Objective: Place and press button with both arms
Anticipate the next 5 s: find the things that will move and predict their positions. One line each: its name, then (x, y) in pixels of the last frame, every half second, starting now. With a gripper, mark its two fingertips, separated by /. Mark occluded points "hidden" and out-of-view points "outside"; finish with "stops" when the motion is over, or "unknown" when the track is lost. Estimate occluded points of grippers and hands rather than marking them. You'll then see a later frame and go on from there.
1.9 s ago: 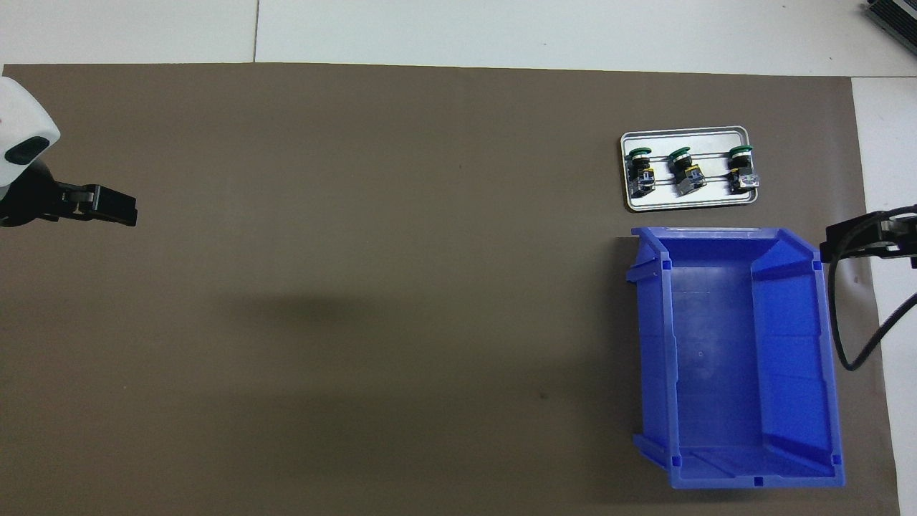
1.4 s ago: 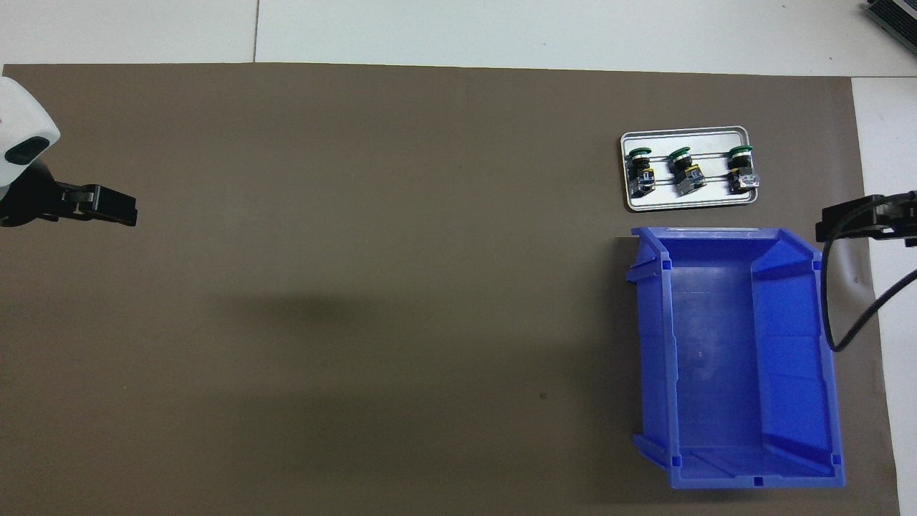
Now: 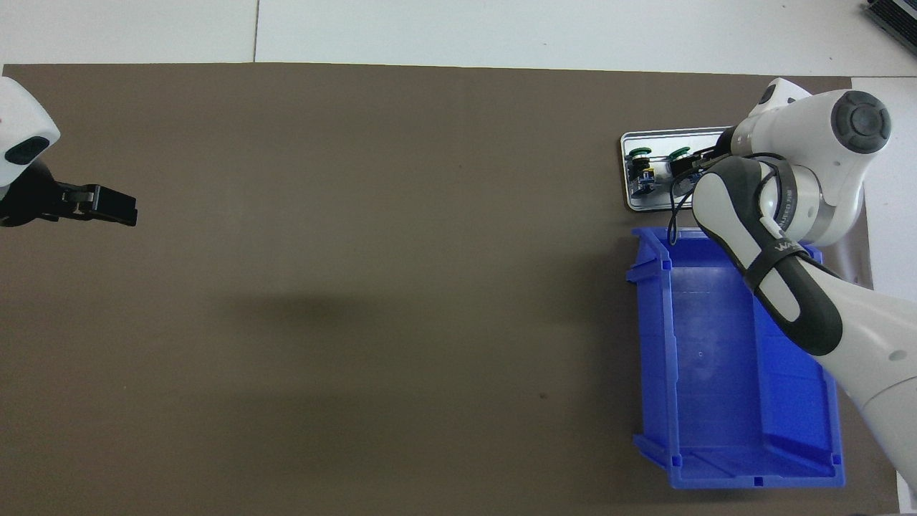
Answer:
green push button: (686, 171) (686, 171) hidden hidden hidden hidden hidden hidden (364, 295) stops
robot's right gripper: (723, 152)/(677, 167) (712, 161)/(674, 175) (697, 162)/(681, 166) (707, 149)/(687, 146) (634, 179)/(618, 165) (493, 244)/(487, 224) (407, 282)/(408, 264) (372, 292)/(373, 274) (364, 307)/(363, 285) (372, 315)/(358, 265) (513, 239)/(473, 191)

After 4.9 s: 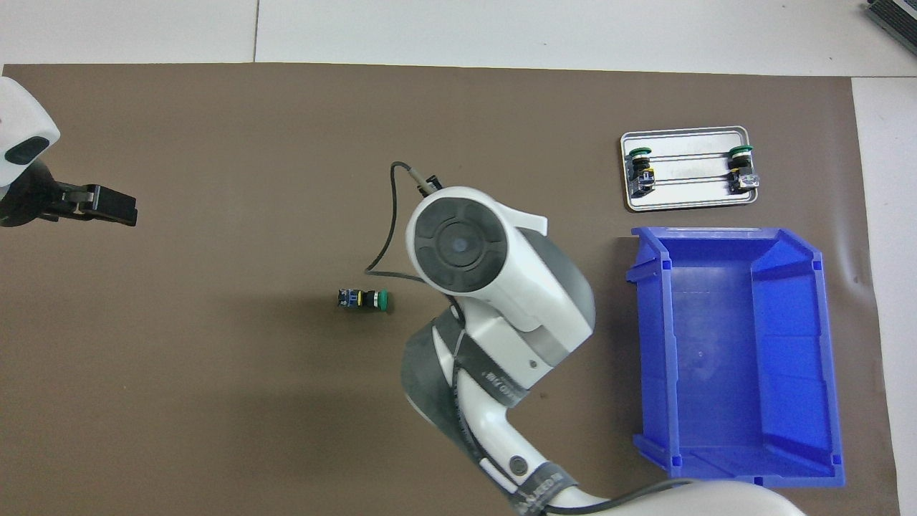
robot's left gripper: (127, 216)/(53, 212) (133, 216)/(59, 211) (154, 219)/(81, 211) (205, 228)/(134, 213) (225, 257)/(165, 222) (217, 282)/(184, 224) (215, 300)/(205, 238) (239, 314)/(232, 250) (283, 320)/(280, 268) (323, 312)/(317, 265) (336, 311)/(329, 265)
robot's right gripper: (482, 249)/(447, 199) (677, 187)/(618, 158) (816, 195)/(741, 179) (882, 236)/(797, 220) (880, 245)/(796, 232) stops

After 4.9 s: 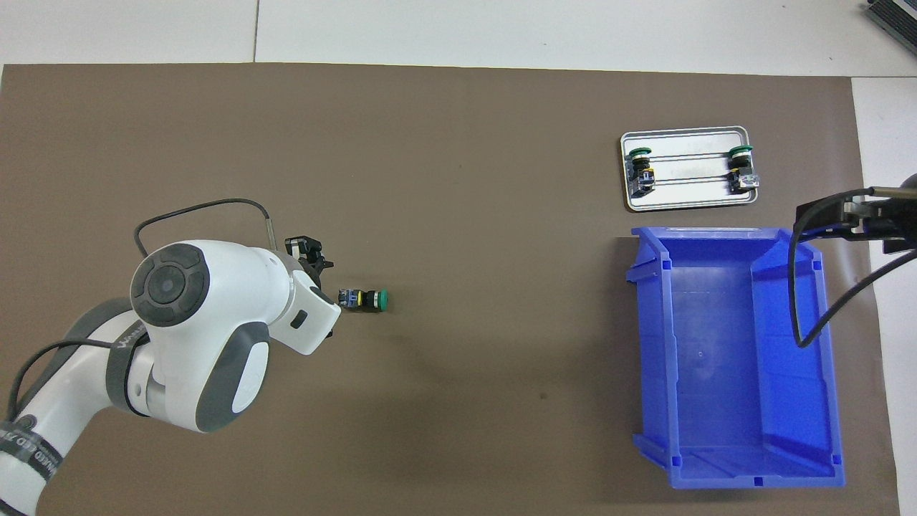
robot's left gripper: (333, 310)/(327, 265) (354, 315)/(347, 271) (362, 321)/(355, 278) (367, 324)/(357, 273) (371, 326)/(361, 275) (384, 329)/(373, 280) (388, 329)/(378, 283) (387, 322)/(379, 282) (384, 307)/(380, 286) (385, 299)/(381, 278) (371, 281)/(366, 260)

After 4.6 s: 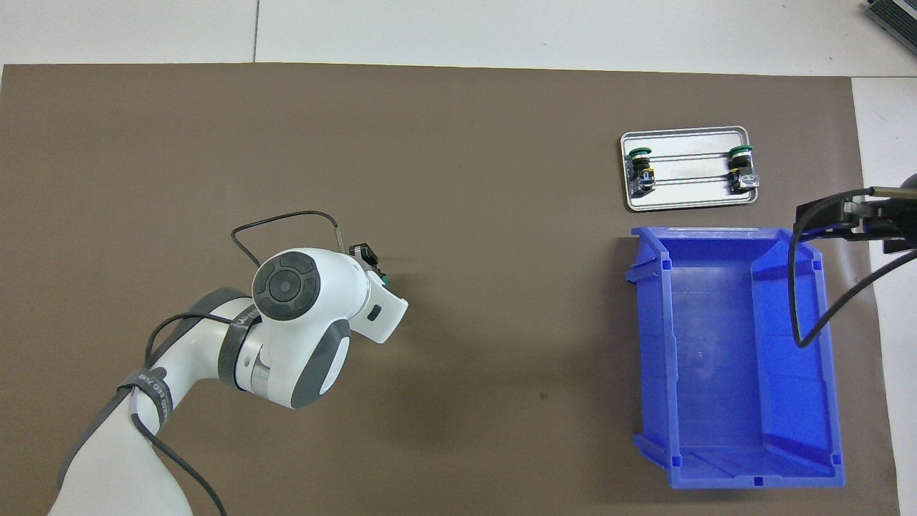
green push button: (365, 282) hidden hidden (322, 249) (321, 249) (305, 249) (308, 260) (323, 273) (346, 279) (360, 281) (366, 283)
robot's left gripper: (385, 297)/(381, 276) (370, 280)/(365, 258) (365, 268)/(359, 246) (348, 263)/(342, 241) (334, 259)/(328, 239) (317, 257)/(311, 237) (319, 269)/(313, 249) (333, 285)/(326, 264) (359, 284)/(351, 263) (375, 284)/(367, 263) (379, 289)/(372, 269)

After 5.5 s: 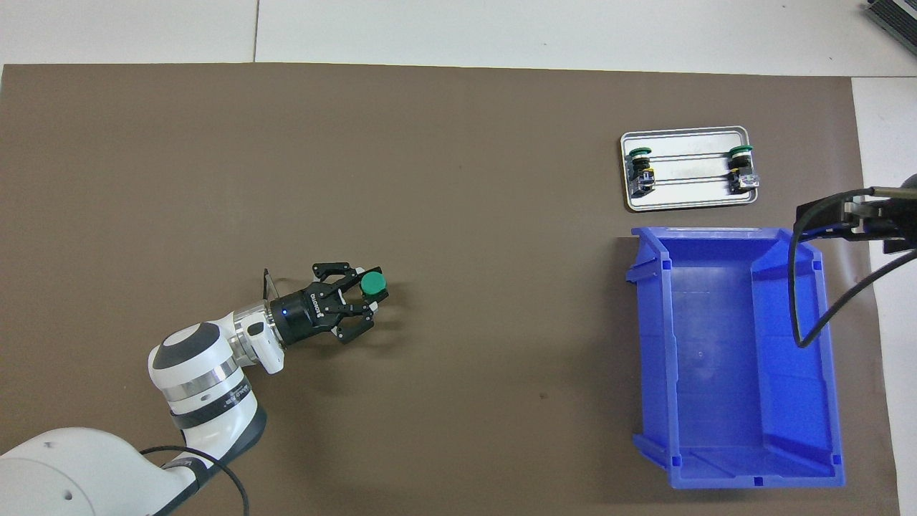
robot's left gripper: (387, 288)/(379, 268) (391, 286)/(382, 267) (392, 287)/(383, 267) (393, 295)/(383, 271) (393, 301)/(378, 268) (391, 306)/(373, 264) (389, 294)/(370, 252) (381, 264)/(360, 224) (368, 194)/(345, 161) (355, 147)/(331, 123) (348, 165)/(321, 140)

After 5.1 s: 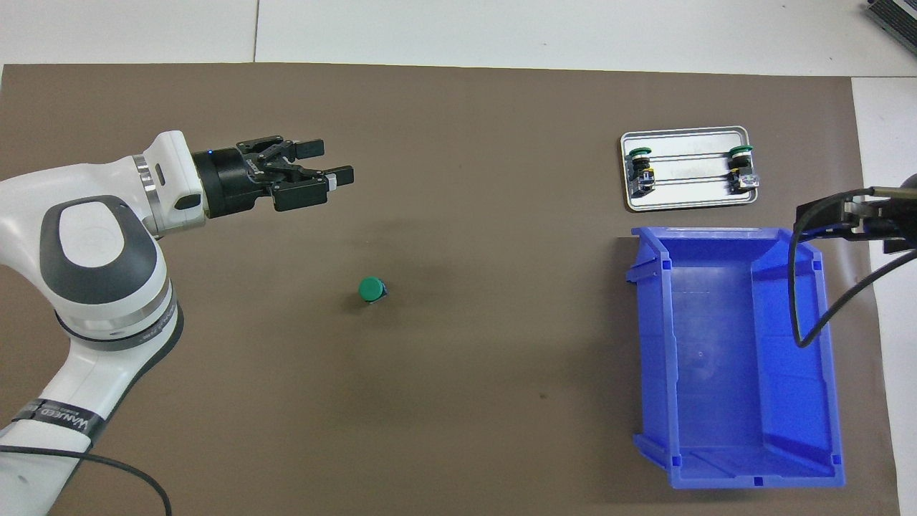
robot's left gripper: (348, 169)/(320, 145) (338, 192)/(301, 169) (344, 233)/(297, 207) (341, 247)/(291, 230) (358, 256)/(304, 249) (363, 265)/(343, 263) (361, 270)/(360, 270) (364, 276)/(363, 276) stops

